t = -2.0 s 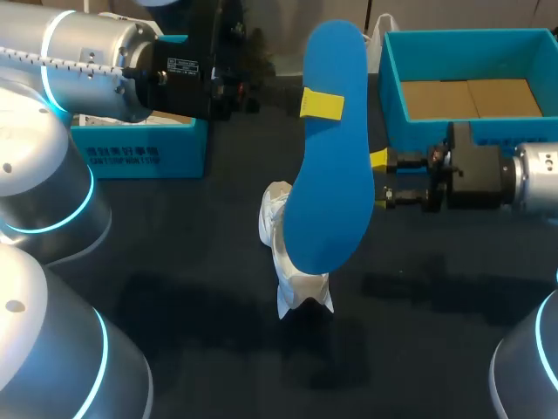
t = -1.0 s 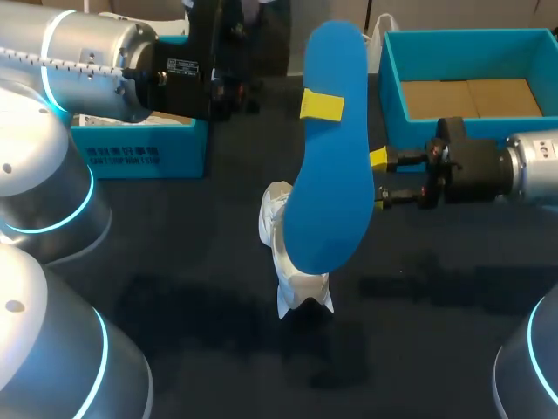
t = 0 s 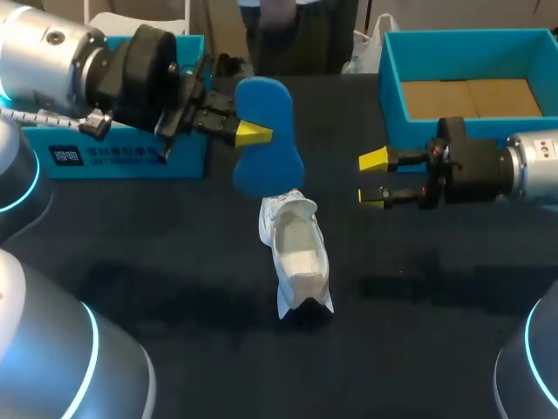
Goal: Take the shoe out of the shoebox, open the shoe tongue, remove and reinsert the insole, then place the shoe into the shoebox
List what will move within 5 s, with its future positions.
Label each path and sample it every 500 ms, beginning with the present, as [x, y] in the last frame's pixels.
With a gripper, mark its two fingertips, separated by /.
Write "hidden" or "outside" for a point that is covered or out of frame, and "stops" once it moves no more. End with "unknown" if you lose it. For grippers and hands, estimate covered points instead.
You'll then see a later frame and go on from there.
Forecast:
blue and black insole: [267, 141] [265, 137] [262, 147] [265, 167] [279, 179] [293, 192] [311, 201] [325, 198] [330, 198] [333, 202] [332, 205]
robot's left gripper: [272, 131]/[271, 134] [266, 131]/[266, 134] [265, 143]/[265, 147] [264, 181]/[264, 183] [279, 210]/[278, 212] [299, 223]/[299, 224] [318, 225]/[318, 226] [333, 225]/[333, 226] [313, 206]/[306, 224] [290, 196]/[270, 227] [290, 189]/[262, 221]
robot's right gripper: [359, 168]/[359, 196] [359, 168]/[359, 196] [359, 168]/[359, 196] [359, 168]/[359, 196] [351, 168]/[349, 197] [333, 163]/[331, 190] [325, 169]/[325, 182] [325, 176]/[325, 178] [331, 180]/[331, 182] [331, 182]/[331, 184] [328, 186]/[328, 188]

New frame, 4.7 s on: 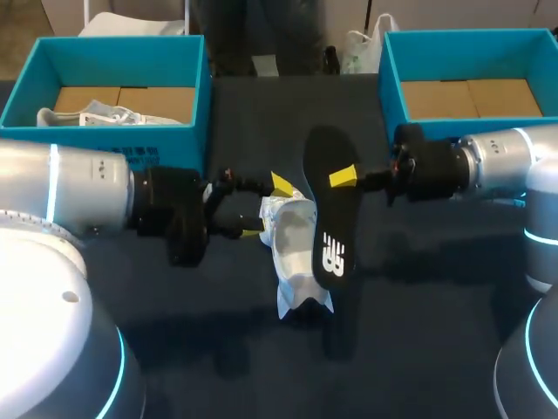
blue and black insole: [333, 204] [331, 206] [329, 207] [326, 209] [324, 209] [322, 210] [320, 210] [319, 207] [321, 204] [323, 201] [330, 200]
robot's left gripper: [290, 192]/[265, 224] [288, 175]/[261, 211] [304, 156]/[266, 193] [318, 142]/[270, 173] [329, 138]/[275, 162] [334, 145]/[276, 162] [341, 142]/[282, 155] [350, 151]/[290, 157] [360, 151]/[299, 157] [352, 147]/[292, 158] [330, 140]/[272, 161]
robot's right gripper: [330, 185]/[330, 186] [327, 188]/[327, 189] [326, 187]/[326, 189] [323, 189]/[323, 191] [320, 190]/[320, 191] [319, 191]/[319, 192] [316, 190]/[316, 192] [314, 189]/[314, 190] [313, 189]/[313, 190] [320, 184]/[320, 185] [327, 180]/[327, 182]

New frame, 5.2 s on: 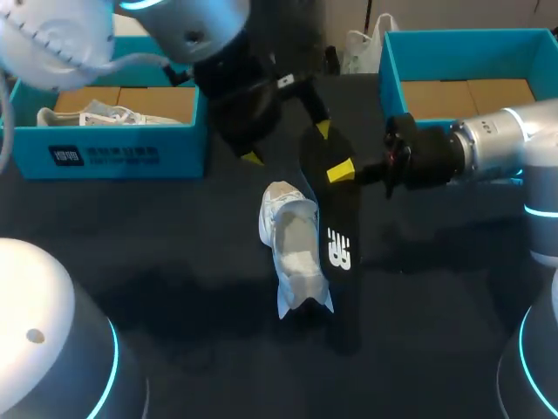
blue and black insole: [333, 199] [337, 202] [337, 207] [340, 205] [341, 207] [333, 208] [314, 213] [306, 214] [302, 214] [298, 214] [290, 210]
robot's left gripper: [321, 134]/[265, 159] [305, 131]/[256, 162] [299, 141]/[257, 174] [290, 145]/[262, 186] [284, 152]/[266, 194] [283, 161]/[272, 199] [297, 164]/[291, 197] [311, 172]/[309, 186] [314, 178]/[313, 181] [310, 179]/[310, 182] [301, 174]/[301, 178]
robot's right gripper: [329, 180]/[329, 181] [332, 181]/[332, 182] [334, 187]/[334, 189] [337, 185]/[336, 186] [339, 185]/[339, 187] [329, 189]/[329, 190] [310, 191]/[310, 193] [302, 192]/[301, 193] [302, 193]/[302, 194] [324, 193]/[323, 215] [356, 198]/[360, 208]

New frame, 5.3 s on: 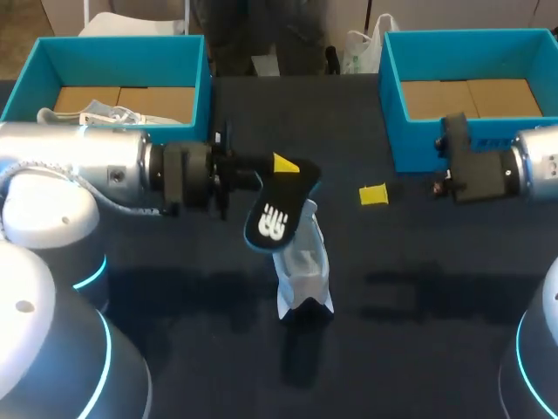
blue and black insole: [281, 203] [273, 192] [264, 182] [257, 174] [260, 185] [268, 203] [278, 224] [284, 232] [286, 231] [287, 231] [291, 233]
robot's left gripper: [298, 172]/[298, 175] [293, 167]/[293, 171] [289, 172]/[288, 176] [279, 177]/[279, 181] [279, 190]/[279, 193] [281, 208]/[281, 211] [291, 228]/[290, 232] [293, 235]/[293, 239] [294, 235]/[294, 238] stops
robot's right gripper: [361, 199]/[366, 194] [372, 202]/[374, 196] [375, 213]/[379, 189] [374, 225]/[381, 186] [373, 236]/[376, 188] [360, 242]/[356, 192] [354, 257]/[347, 208] [347, 265]/[340, 217] stops

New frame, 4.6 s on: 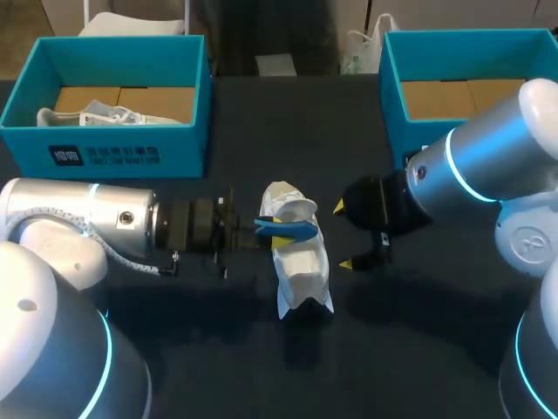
blue and black insole: [288, 230] [292, 233] [301, 240] [309, 242] [310, 245] [310, 248] [307, 247] [303, 259] [302, 270] [303, 252] [305, 272]
robot's left gripper: [294, 235]/[294, 238] [301, 238]/[301, 241] [313, 246]/[313, 249] [319, 247]/[319, 250] [319, 247]/[319, 250] [317, 246]/[317, 249] [314, 246]/[314, 249] [313, 237]/[313, 251] [308, 244]/[308, 247] [310, 246]/[310, 249] [316, 238]/[317, 255]

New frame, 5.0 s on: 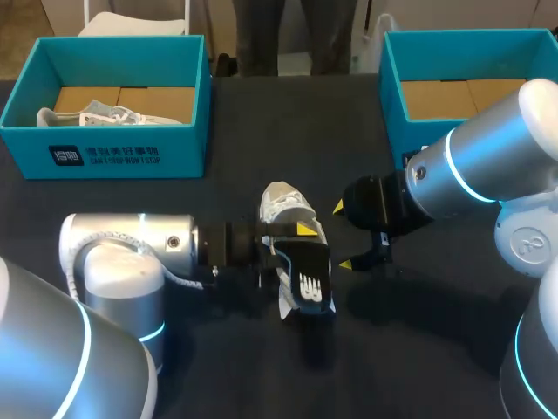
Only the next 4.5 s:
blue and black insole: [305, 272] [305, 259] [306, 253] [304, 256] [302, 252] [300, 247] [301, 247] [303, 248] [301, 242] [302, 241]
robot's left gripper: [316, 238]/[317, 255] [310, 237]/[310, 253] [307, 251]/[307, 254] [310, 249]/[310, 252] [313, 241]/[313, 256] [306, 253]/[306, 256] [310, 249]/[310, 252] [310, 242]/[309, 261] [305, 256]/[305, 259] [307, 251]/[307, 253]

